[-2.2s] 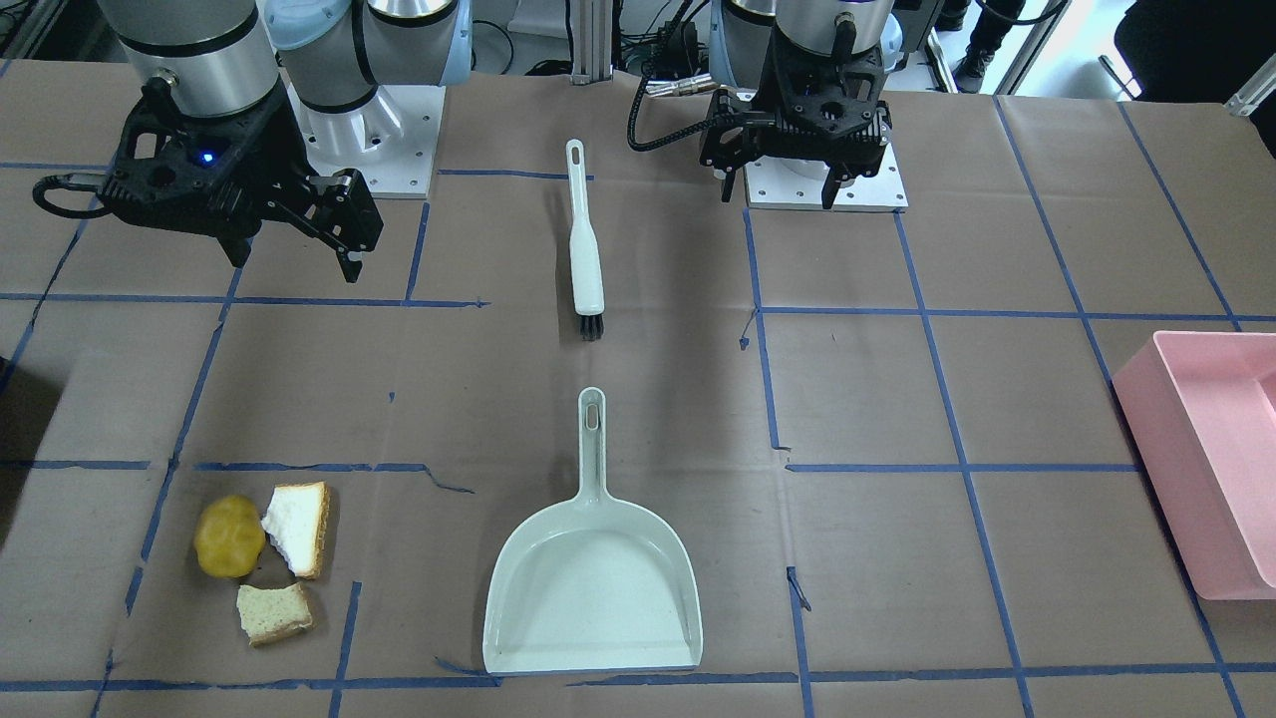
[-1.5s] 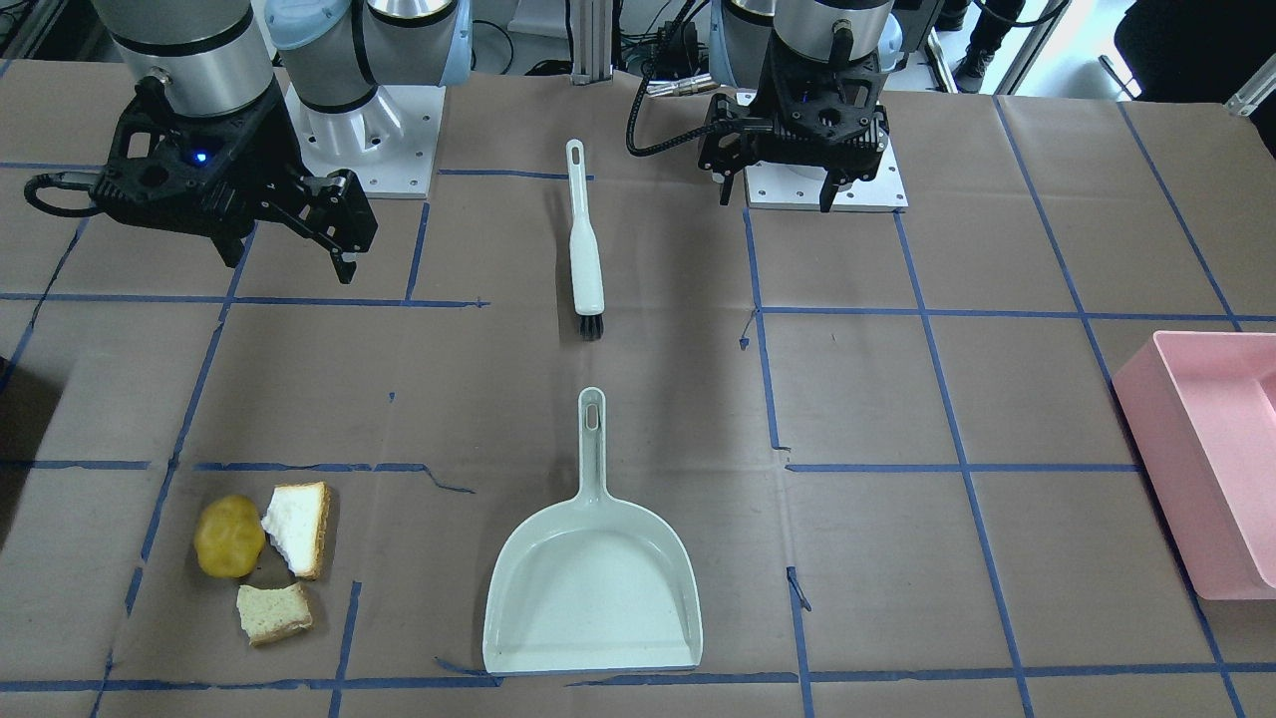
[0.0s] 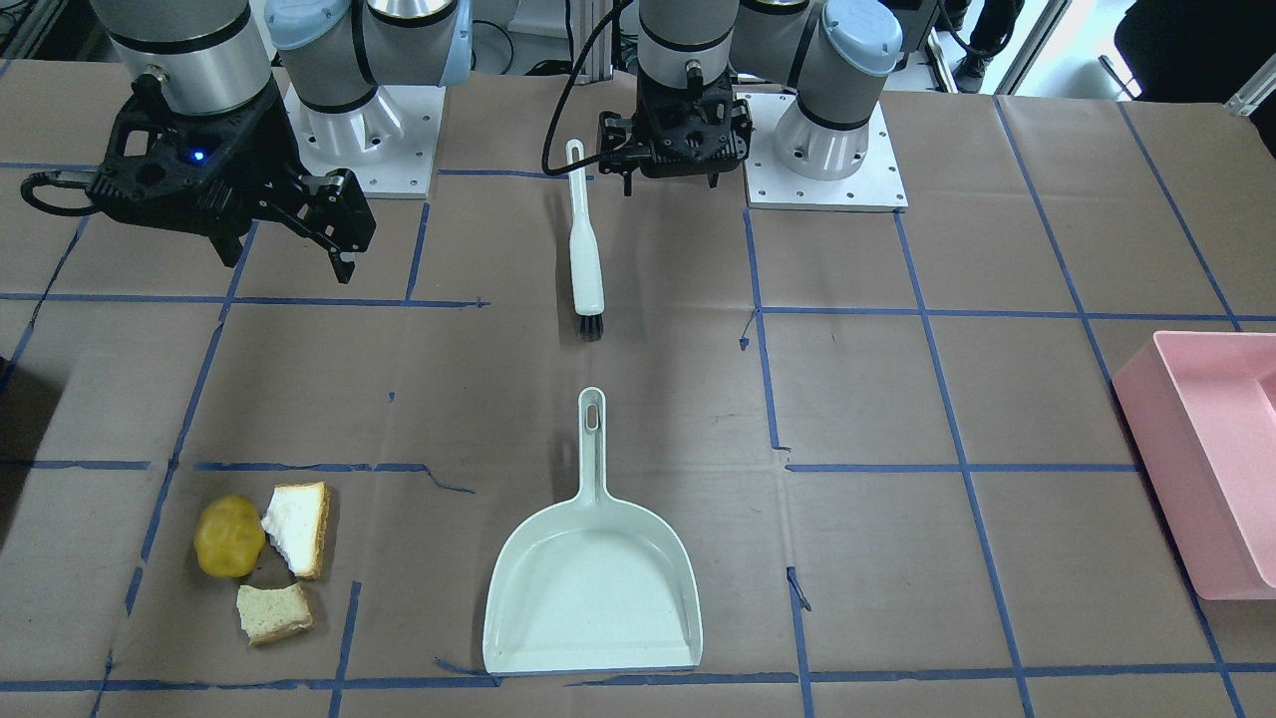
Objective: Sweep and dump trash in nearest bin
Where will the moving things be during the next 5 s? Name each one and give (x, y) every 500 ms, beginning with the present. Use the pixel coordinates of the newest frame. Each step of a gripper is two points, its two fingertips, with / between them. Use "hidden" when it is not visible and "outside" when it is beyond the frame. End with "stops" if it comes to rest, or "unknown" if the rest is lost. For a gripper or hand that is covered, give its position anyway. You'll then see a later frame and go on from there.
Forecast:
robot's left gripper: (708, 181)/(631, 190) (660, 154)/(590, 166) (625, 148)/(561, 162) (633, 157)/(572, 176) (623, 165)/(564, 182) (595, 181)/(536, 187) (598, 186)/(542, 190) (599, 187)/(547, 193) (599, 187)/(556, 193) (574, 179)/(557, 180) (582, 176)/(565, 177)

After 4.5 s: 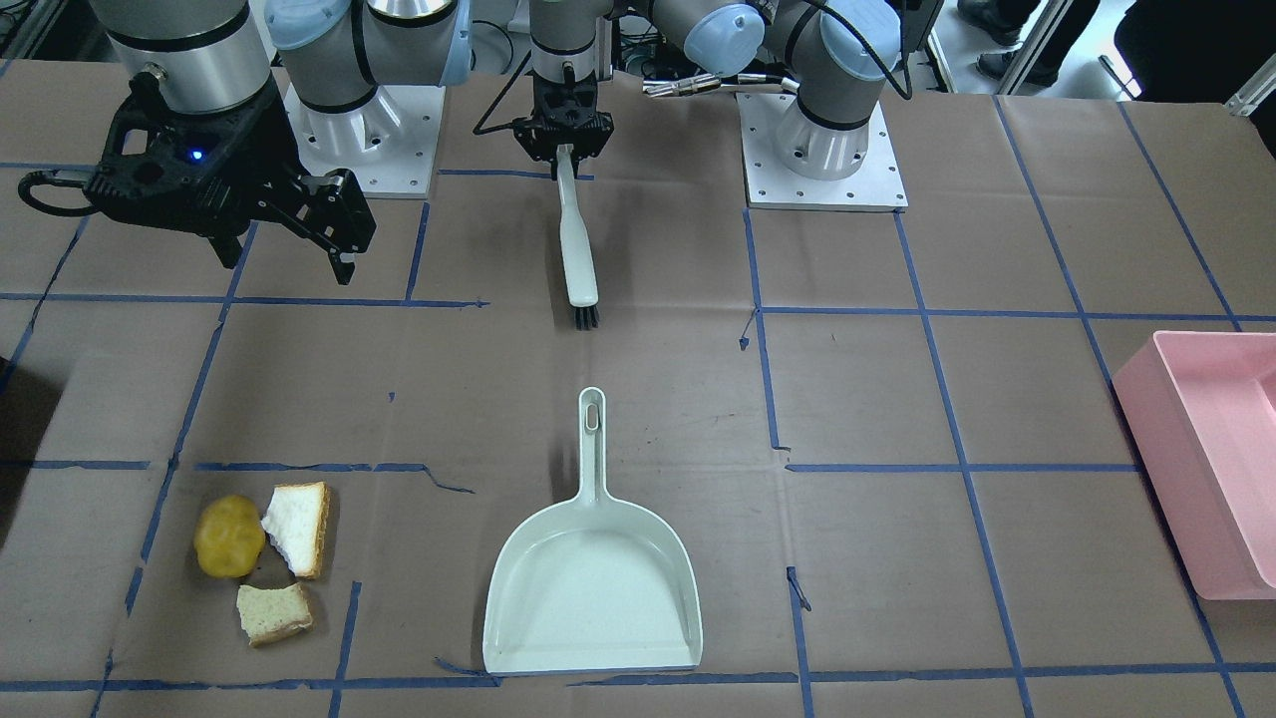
white brush with black bristles: (576, 239) (596, 237) (625, 247) (677, 274) (736, 283) (795, 293) (810, 255) (819, 249) (830, 262) (839, 275) (839, 283)
robot's left gripper: (574, 178)/(557, 180) (583, 176)/(566, 177) (624, 186)/(606, 187) (687, 204)/(668, 204) (770, 215)/(749, 214) (814, 212)/(793, 212) (810, 166)/(789, 166) (815, 151)/(794, 152) (833, 170)/(812, 170) (837, 176)/(816, 177) (838, 185)/(817, 187)
robot's right gripper: (345, 278)/(241, 264) (345, 278)/(241, 264) (347, 278)/(243, 264) (355, 279)/(252, 265) (389, 292)/(290, 283) (463, 304)/(366, 305) (532, 350)/(435, 357) (600, 390)/(508, 397) (644, 400)/(562, 411) (628, 419)/(550, 428) (631, 457)/(554, 466)

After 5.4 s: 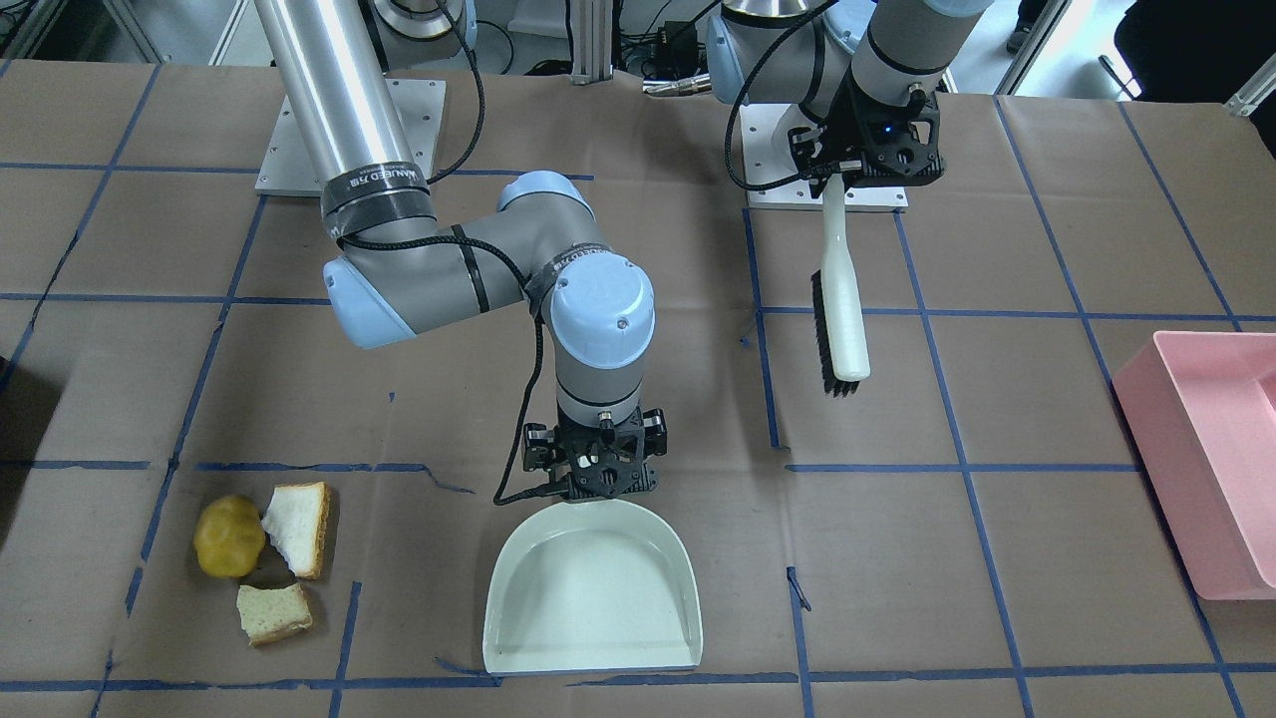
pale green dustpan: (592, 570) (592, 570) (592, 570) (591, 569) (589, 566) (586, 562) (551, 562) (463, 566) (344, 547) (225, 525) (107, 502)
robot's right gripper: (631, 464)/(556, 472) (629, 469)/(554, 473) (632, 467)/(557, 469) (628, 466)/(562, 468) (604, 464)/(578, 464) (604, 457)/(576, 457) (582, 442)/(552, 442) (491, 432)/(458, 433) (347, 424)/(311, 433) (168, 415)/(132, 435) outside

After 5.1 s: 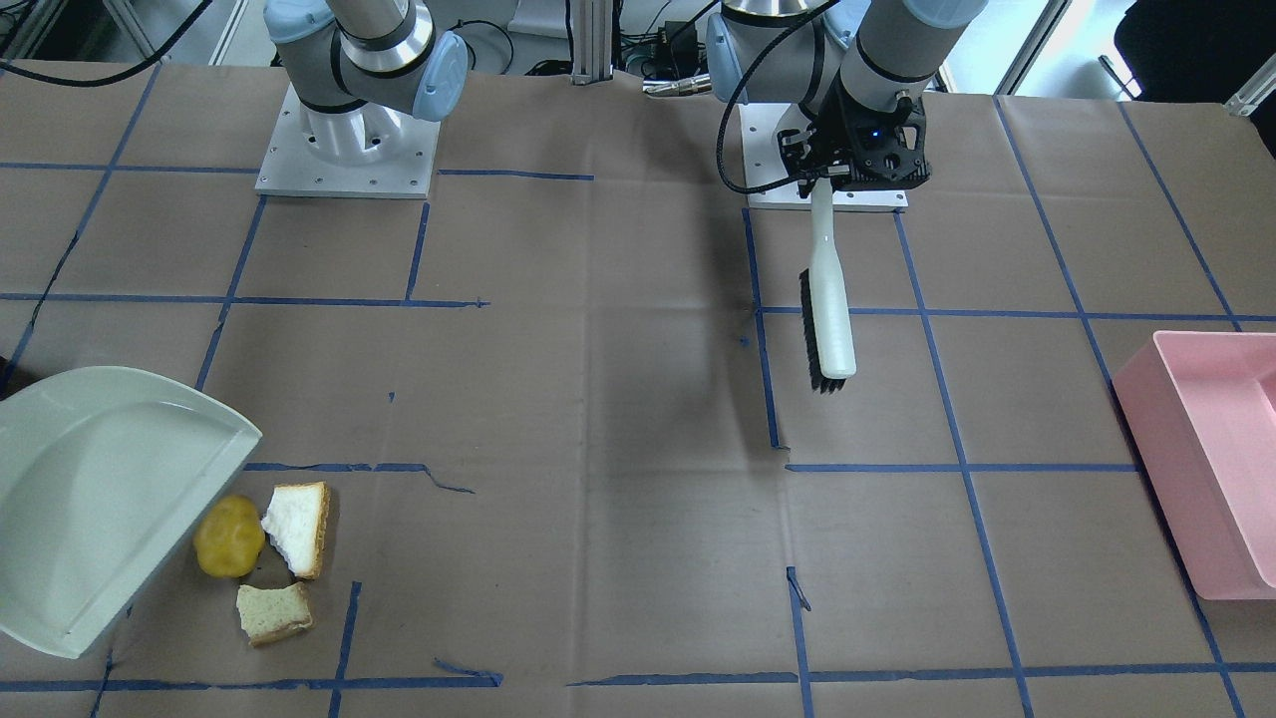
white brush with black bristles: (827, 287) (813, 293) (782, 308) (750, 324) (692, 354) (599, 402) (506, 451) (433, 483) (377, 507) (358, 513) (332, 516)
pale green dustpan: (88, 499) (8, 502) (12, 506) (25, 510) (41, 519) (63, 533) (85, 548) stops
robot's left gripper: (826, 191)/(805, 192) (814, 196)/(794, 196) (799, 195)/(779, 195) (780, 220)/(760, 218) (725, 252)/(704, 248) (662, 291)/(641, 288) (550, 351)/(528, 349) (452, 395)/(430, 393) (417, 412)/(396, 412) (390, 419)/(370, 420) (370, 425)/(349, 426)

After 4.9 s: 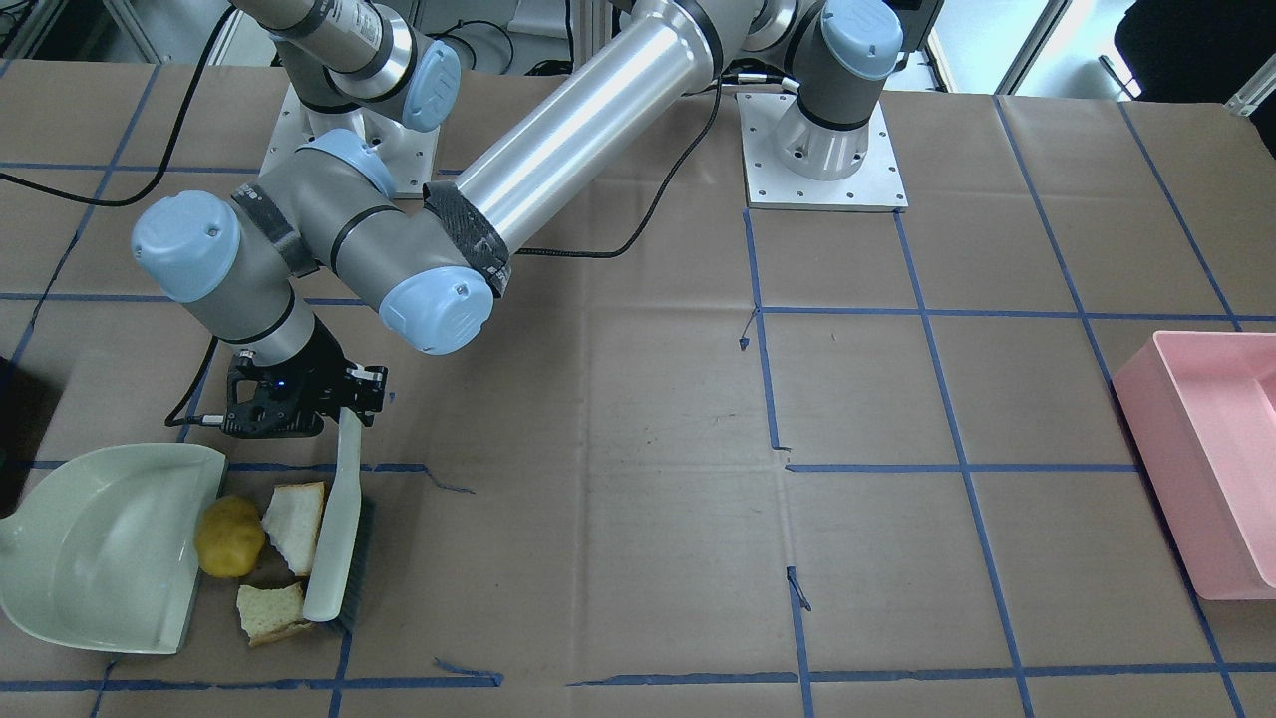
white brush with black bristles: (339, 517) (280, 512) (223, 503) (169, 486) (192, 482) (247, 485) (277, 487) (225, 488) (174, 488) (253, 455) (372, 412)
pale green dustpan: (94, 546) (95, 546) (96, 546) (97, 546) (101, 546) (106, 546) (110, 546) (113, 546) (115, 546) (121, 545) (128, 544)
yellow potato: (229, 536) (187, 535) (148, 531) (115, 521) (111, 518) (119, 517) (121, 519) (104, 531) (86, 544) stops
larger white bread slice: (295, 527) (246, 518) (215, 513) (218, 516) (222, 517) (226, 517) (221, 517) (186, 518) (152, 518) stops
smaller bread piece: (275, 612) (238, 611) (201, 606) (167, 594) (161, 590) (166, 589) (165, 589) (145, 591) (124, 594) (127, 593) (137, 591)
robot's left gripper: (373, 425)/(352, 426) (319, 419)/(296, 419) (257, 404)/(233, 402) (200, 377)/(175, 374) (200, 368)/(174, 367) (288, 391)/(265, 393) (299, 393)/(277, 395) (227, 389)/(203, 389) (188, 379)/(163, 377) (240, 375)/(215, 375) (352, 333)/(328, 334)
robot's right gripper: outside outside outside outside outside outside outside outside outside (1, 531)/outside (9, 531)/outside

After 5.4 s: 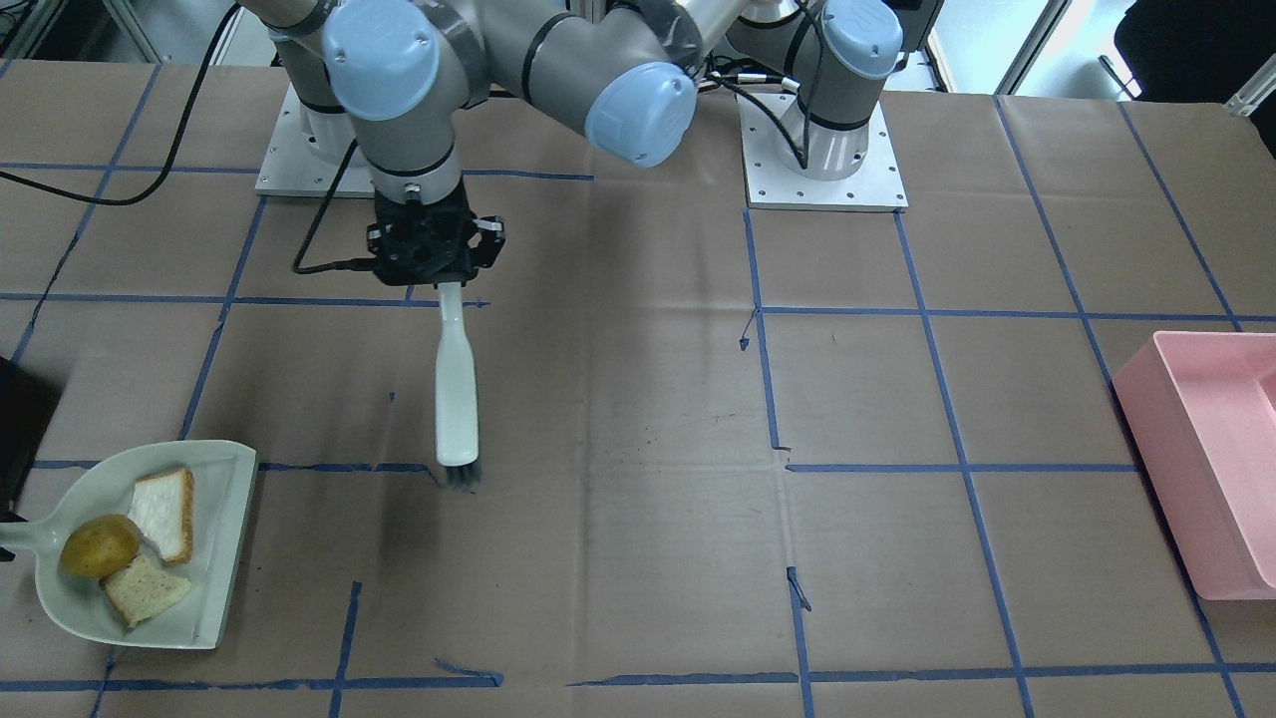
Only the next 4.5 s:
white brush with black bristles: (457, 381) (500, 343) (544, 304) (587, 266) stops
pale green dustpan: (134, 543) (136, 525) (138, 507) (140, 489) (113, 455) (81, 424) (38, 398) (0, 375) hidden hidden
yellow potato: (100, 546) (100, 528) (101, 509) (102, 491) (72, 454) (52, 429) hidden hidden hidden hidden
larger white bread slice: (163, 513) (167, 495) (170, 477) (173, 459) (151, 424) (136, 401) hidden hidden hidden hidden
smaller bread piece: (144, 590) (146, 573) (148, 556) (150, 539) (121, 505) (102, 483) hidden hidden hidden hidden
robot's left gripper: (460, 286)/(437, 288) (564, 224)/(544, 226) (599, 213)/(581, 215) (597, 200)/(579, 201) (597, 200)/(580, 201) (599, 199)/(582, 200) (599, 199)/(582, 200) (603, 201)/(580, 202) (611, 199)/(560, 201) (608, 211)/(540, 210)
robot's right gripper: (16, 530)/(5, 559) (36, 530)/(25, 559) (39, 516)/(27, 546) (14, 477)/(1, 507) outside outside outside outside outside outside

